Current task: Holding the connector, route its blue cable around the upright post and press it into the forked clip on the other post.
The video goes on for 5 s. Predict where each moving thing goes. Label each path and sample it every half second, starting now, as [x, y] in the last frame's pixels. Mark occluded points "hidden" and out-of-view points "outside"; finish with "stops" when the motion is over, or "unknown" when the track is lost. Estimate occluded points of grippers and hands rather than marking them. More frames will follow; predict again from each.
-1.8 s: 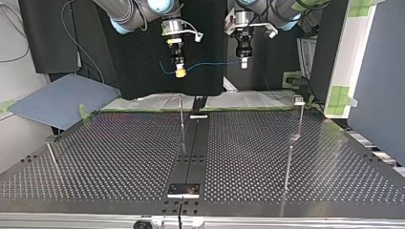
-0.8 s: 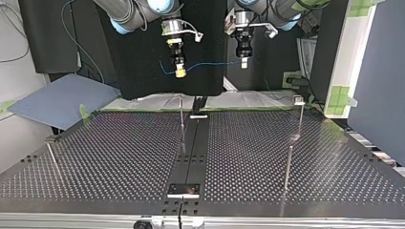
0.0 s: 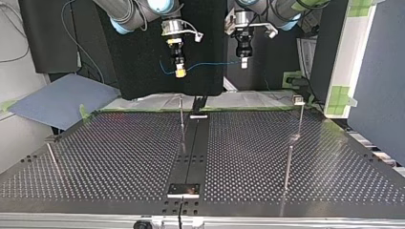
robot's right gripper: [181, 73] [181, 73] [181, 73] [181, 73] [181, 73] [181, 73] [181, 73] [181, 73] [181, 73] [196, 70] [199, 68]

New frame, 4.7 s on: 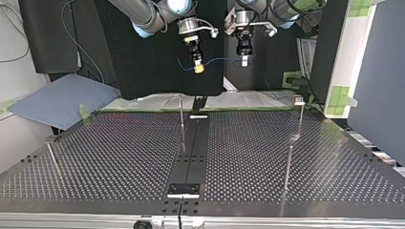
thin blue cable: [233, 60] [232, 63] [235, 77] [244, 94] [254, 111] [269, 128] [283, 146] [282, 160] [277, 164] [270, 166] [263, 166]
robot's left gripper: [244, 64] [243, 66] [250, 77] [259, 95] [280, 117] [315, 131] [343, 154] [339, 173] [329, 174] [310, 171] [306, 170]
robot's right gripper: [199, 68] [198, 74] [195, 91] [194, 109] [191, 125] [196, 137] [199, 148] [203, 156] [204, 157] [194, 159] [189, 156]

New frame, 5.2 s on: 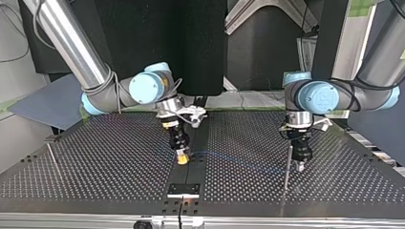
thin blue cable: [261, 166] [260, 167] [254, 164] [248, 160] [243, 155] [239, 151] [240, 142] [241, 132] [241, 125] [241, 123] [242, 122]
robot's left gripper: [301, 169] [300, 163] [294, 161] [296, 160] stops
robot's right gripper: [184, 156] [184, 151] [179, 141] [162, 134] [153, 125] [143, 115] [142, 100] [151, 78] [153, 58] stops

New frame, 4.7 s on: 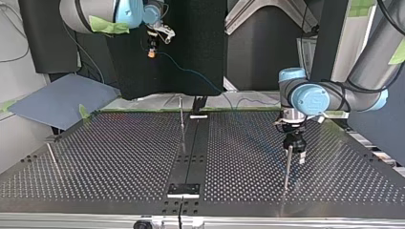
robot's left gripper: [296, 158] [297, 157] [298, 157] [300, 156] [302, 154] [302, 153] [303, 147] [316, 131] [338, 139] [359, 155] [355, 167]
robot's right gripper: [153, 53] [151, 59] [149, 69] [142, 81] [141, 82] [142, 83] [141, 88] stops

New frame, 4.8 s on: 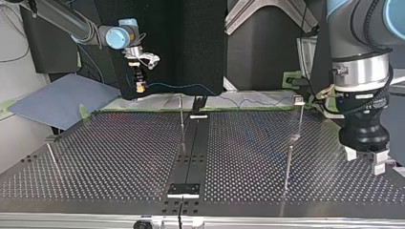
robot's left gripper: [367, 163] [328, 160] [307, 145] [310, 139] [314, 138] [311, 138] [296, 130] [274, 118] [265, 107] [268, 125] [262, 135]

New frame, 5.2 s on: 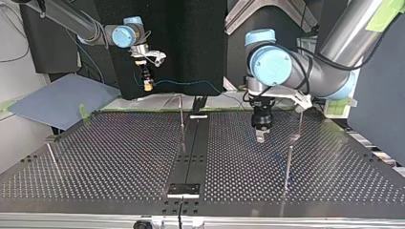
robot's left gripper: [263, 135] [274, 141] [281, 147] [273, 147] [269, 147] [269, 145] [266, 140] [265, 129] [256, 123] [253, 116] [251, 111]

